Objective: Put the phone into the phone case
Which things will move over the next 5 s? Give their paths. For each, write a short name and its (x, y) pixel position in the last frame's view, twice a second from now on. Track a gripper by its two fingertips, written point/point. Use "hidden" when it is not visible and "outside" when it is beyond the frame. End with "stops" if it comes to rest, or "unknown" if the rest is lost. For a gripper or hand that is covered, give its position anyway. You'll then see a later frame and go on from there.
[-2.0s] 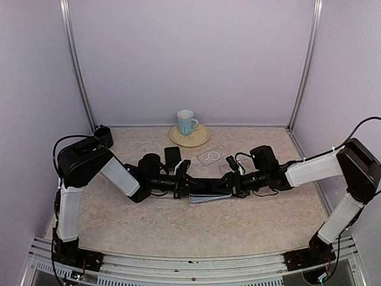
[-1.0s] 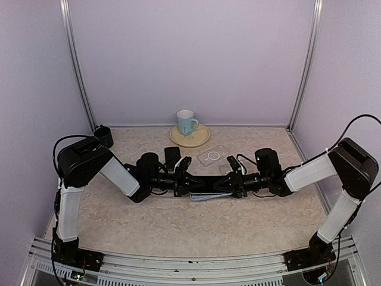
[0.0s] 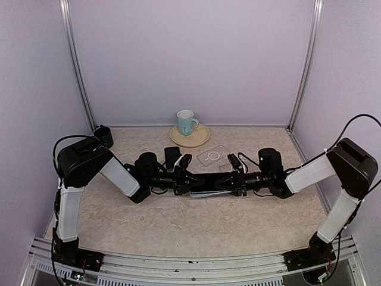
black phone: (210, 182) (210, 182) (210, 182) (211, 182) (213, 179) (216, 177) (218, 177) stops
light blue phone case: (210, 186) (210, 185) (210, 184) (211, 184) (213, 181) (216, 179) (218, 179) stops
robot's left gripper: (204, 185)/(204, 183) (202, 186)/(202, 183) (195, 181)/(196, 176) (191, 180)/(193, 175) (185, 175)/(187, 169) (192, 169)/(198, 167) (196, 172)/(210, 180) (194, 174)/(208, 185) (198, 175)/(210, 189) (203, 177)/(212, 188) (205, 180)/(210, 186)
robot's right gripper: (215, 186)/(216, 188) (215, 184)/(215, 186) (215, 185)/(216, 186) (217, 185)/(218, 186) (219, 181)/(219, 182) (222, 181)/(222, 182) (224, 180)/(224, 181) (224, 178)/(225, 180) stops

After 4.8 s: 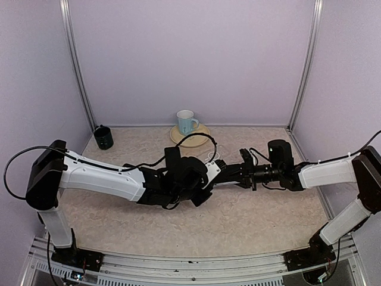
light blue phone case: (220, 177) (220, 176) (220, 176) (220, 173) (220, 172) (222, 169) (223, 170) (224, 173) (223, 175) stops
robot's left gripper: (207, 180)/(211, 186) (190, 170)/(197, 176) (190, 173)/(201, 182) (184, 168)/(196, 175) (181, 166)/(191, 169) (190, 171)/(199, 172) (192, 169)/(198, 168) (195, 163)/(195, 160) (202, 170)/(202, 168) (203, 170)/(203, 170) (202, 173)/(203, 172)
robot's right gripper: (224, 177)/(225, 179) (225, 175)/(226, 177) (225, 175)/(226, 177) (225, 174)/(225, 176) (225, 173)/(225, 174) (227, 171)/(227, 173) (229, 170)/(228, 171) (230, 176)/(229, 177) (230, 179)/(229, 179) stops

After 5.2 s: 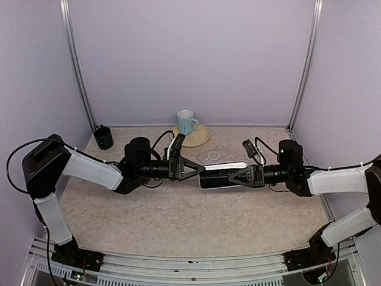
black phone: (224, 175) (225, 169) (225, 169) (225, 168) (226, 162) (226, 167) stops
light blue phone case: (224, 175) (225, 169) (225, 169) (225, 168) (226, 163) (226, 168) stops
robot's left gripper: (201, 171)/(203, 169) (201, 171)/(202, 170) (206, 178)/(206, 178) (205, 177)/(206, 176) (195, 161)/(208, 164) (195, 160)/(213, 181) (205, 172)/(213, 193) (213, 173)/(217, 186) (214, 175)/(217, 184) (216, 179)/(217, 182) (216, 179)/(216, 179)
robot's right gripper: (229, 179)/(229, 179) (231, 173)/(231, 173) (231, 172)/(231, 172) (231, 171)/(231, 171) (230, 164)/(230, 165) (229, 170)/(230, 172) stops

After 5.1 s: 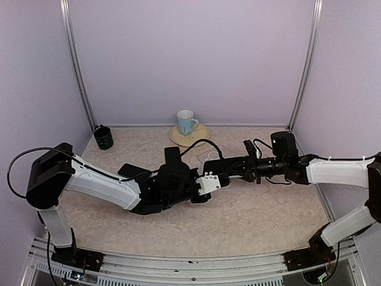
robot's left gripper: (216, 177)/(216, 178) (208, 171)/(208, 171) (210, 168)/(213, 175) (211, 171)/(214, 179) (212, 175)/(214, 182) (215, 179)/(215, 179) (209, 176)/(209, 176) (207, 169)/(210, 176) (214, 175)/(216, 183) (214, 176)/(215, 181) (215, 177)/(215, 179)

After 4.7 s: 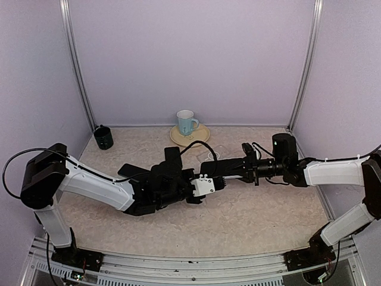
black phone: (222, 168) (224, 167) (223, 165) (223, 167) (225, 166) (226, 165) (226, 168) (225, 172) (222, 175) (217, 181) (212, 178)
light blue phone case: (222, 169) (224, 168) (223, 167) (223, 168) (225, 167) (226, 165) (226, 168) (225, 173) (222, 175) (217, 182) (212, 179)
robot's left gripper: (213, 176)/(214, 181) (216, 176)/(216, 177) (208, 170)/(208, 170) (193, 152)/(206, 165) (179, 142)/(198, 152) (192, 156)/(201, 162) (204, 156)/(206, 159) (212, 161)/(213, 165) (219, 165)/(219, 167) (219, 169)/(219, 170) (205, 169)/(205, 169)
robot's right gripper: (227, 170)/(227, 172) (227, 169)/(228, 171) (227, 168)/(227, 170) (227, 170)/(228, 171) (227, 172)/(227, 173) (232, 169)/(232, 169) (231, 173)/(231, 173) (230, 177)/(230, 176) (228, 179)/(228, 178) (226, 177)/(227, 175) (225, 169)/(228, 167)

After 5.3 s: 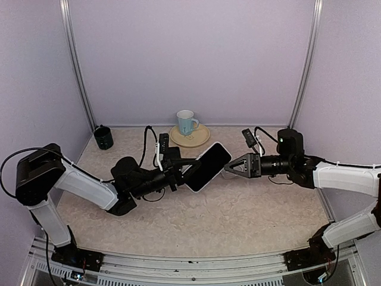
black phone: (207, 167) (207, 169) (210, 174) (212, 177) (214, 182) (215, 187) (213, 187) (209, 179) (204, 170) (201, 164) (201, 163)
light blue phone case: (207, 167) (207, 169) (210, 174) (212, 177) (214, 182) (215, 187) (213, 187) (209, 179) (204, 170) (201, 164) (201, 163)
robot's left gripper: (199, 161)/(199, 162) (199, 168)/(200, 169) (204, 169)/(205, 170) (202, 164)/(206, 169) (217, 167)/(219, 175) (217, 180)/(217, 183) (215, 179)/(215, 180) (202, 163)/(203, 164) (201, 158)/(201, 159) (199, 155)/(199, 156) (199, 155)/(199, 156)
robot's right gripper: (225, 167)/(229, 168) (223, 162)/(224, 162) (220, 167)/(220, 167) (218, 169)/(218, 169) (220, 174)/(220, 174) (221, 179)/(221, 179) (220, 177)/(221, 175) (226, 173)/(227, 170) (219, 172)/(220, 170) (216, 172)/(217, 170) (217, 172)/(216, 170)

